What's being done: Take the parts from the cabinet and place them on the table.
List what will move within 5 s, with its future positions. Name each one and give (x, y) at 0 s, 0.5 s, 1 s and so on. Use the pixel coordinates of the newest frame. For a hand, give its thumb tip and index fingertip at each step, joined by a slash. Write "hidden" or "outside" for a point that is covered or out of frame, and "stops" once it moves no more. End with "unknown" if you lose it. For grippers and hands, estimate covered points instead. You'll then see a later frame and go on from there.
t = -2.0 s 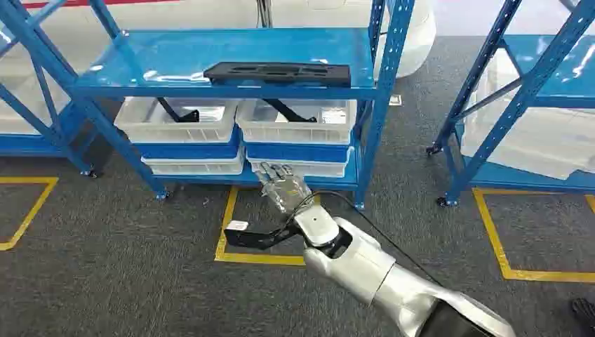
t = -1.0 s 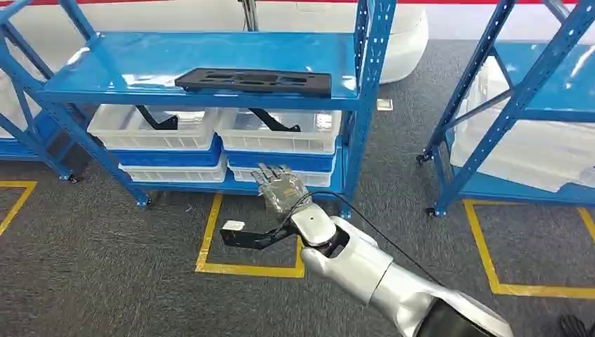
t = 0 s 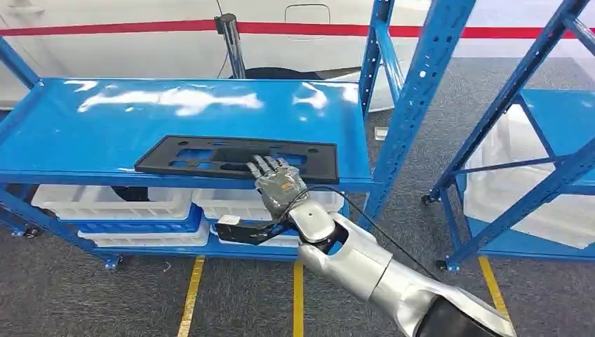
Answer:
black plastic license plate holder: (239, 158) (251, 172) (244, 173) (244, 173) (244, 173) (238, 178) (220, 190) (214, 198) (210, 206) (211, 213) (215, 204)
five-fingered robot hand: (257, 185)/(248, 164) (253, 181)/(244, 158) (249, 185)/(240, 164) (237, 205)/(227, 185) (233, 206)/(222, 187) (230, 207)/(219, 188) (229, 208)/(218, 189) (227, 209)/(215, 189) (228, 211)/(218, 194) (230, 213)/(226, 201) (234, 211)/(229, 198)

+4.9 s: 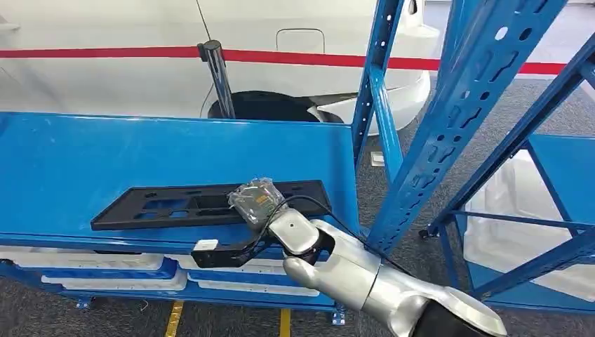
black plastic license plate holder: (215, 204) (216, 205) (214, 206) (205, 209) (198, 216) (194, 222) (190, 228) (188, 227) (191, 225) (193, 221) (193, 220)
five-fingered robot hand: (233, 210)/(229, 198) (235, 211)/(230, 198) (239, 219)/(233, 202) (242, 230)/(233, 210) (241, 236)/(231, 216) (241, 241)/(231, 221) (241, 245)/(231, 224) (242, 246)/(231, 223) (245, 244)/(234, 220) stops

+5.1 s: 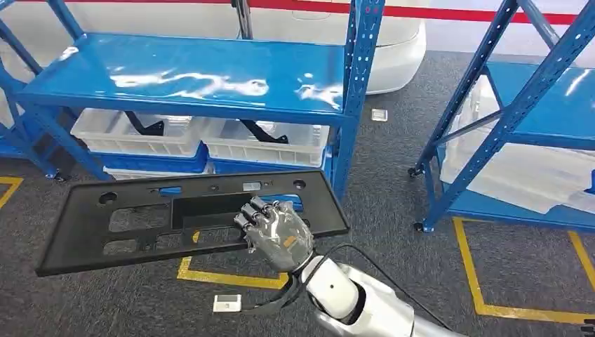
black plastic license plate holder: (193, 221) (194, 220) (198, 219) (199, 218) (201, 215) (208, 207) (202, 212) (202, 213) (203, 214) (207, 216) (211, 217)
five-fingered robot hand: (246, 241)/(236, 217) (248, 239)/(238, 214) (249, 240)/(240, 216) (251, 239)/(242, 215) (254, 238)/(244, 213) (259, 236)/(250, 210) (258, 236)/(248, 211) (258, 238)/(248, 214) (259, 241)/(249, 216) (261, 243)/(251, 218) (264, 244)/(253, 219)
standing person's hand: outside outside outside outside outside (59, 71)/(65, 70) (120, 44)/(126, 44) (168, 32)/(174, 33) (217, 23)/(223, 24) (270, 25)/(275, 26) (322, 27)/(328, 28)

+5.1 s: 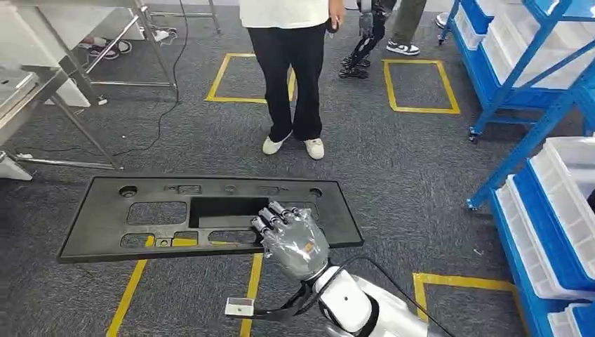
standing person's hand: (333, 27)/(338, 28) (379, 30)/(386, 30) (444, 46)/(451, 47) outside outside outside outside outside outside outside outside

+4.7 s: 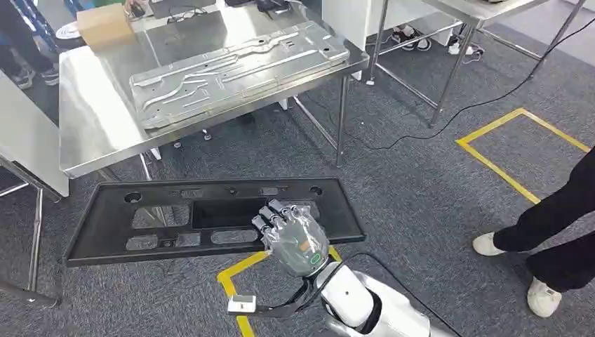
black plastic license plate holder: (217, 219) (214, 223) (214, 221) (215, 224) (212, 225) (210, 226) (208, 229) (206, 237) (203, 242) (208, 256) (213, 270)
five-fingered robot hand: (264, 243)/(254, 219) (260, 246)/(250, 222) (259, 244)/(249, 220) (259, 247)/(249, 223) (257, 247)/(247, 224) (255, 248)/(245, 225) (253, 250)/(243, 227) (250, 254)/(239, 232) (247, 257)/(236, 235) (244, 260)/(229, 228) (241, 263)/(222, 218)
seated person's hand: (142, 9)/(136, 14) (139, 15)/(133, 19) (118, 27)/(111, 32) (120, 39)/(113, 43) (118, 48)/(110, 51) (115, 56)/(107, 60) (124, 61)/(116, 65) (165, 57)/(157, 61) (162, 71)/(155, 76) (172, 72)/(164, 77) (181, 71)/(173, 76)

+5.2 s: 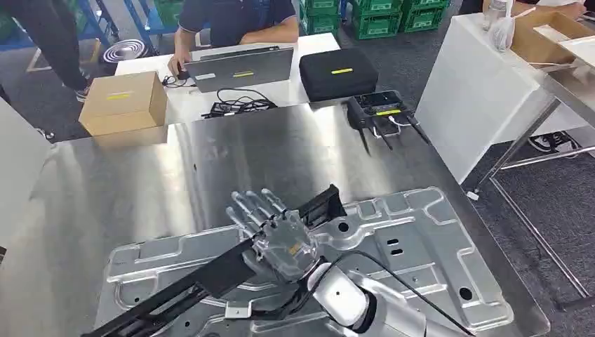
black plastic license plate holder: (210, 269) (216, 270) (226, 268) (215, 258) (224, 242) (226, 222) (231, 203) (244, 185) (253, 157) (259, 131) (252, 117)
five-fingered robot hand: (244, 254)/(228, 209) (296, 196)/(288, 152) (290, 200)/(281, 159) (282, 213)/(272, 172) (278, 217)/(268, 177) (278, 218)/(267, 178) (277, 219)/(267, 180) (276, 221)/(266, 183) stops
seated person's hand: (187, 69)/(178, 74) (182, 71)/(174, 77) (189, 71)/(180, 77) (185, 70)/(177, 76) (190, 62)/(182, 68) (191, 54)/(183, 59) (195, 47)/(187, 53) (203, 43)/(196, 47) (210, 30)/(202, 34) (215, 20)/(207, 24) (212, 17)/(205, 21)

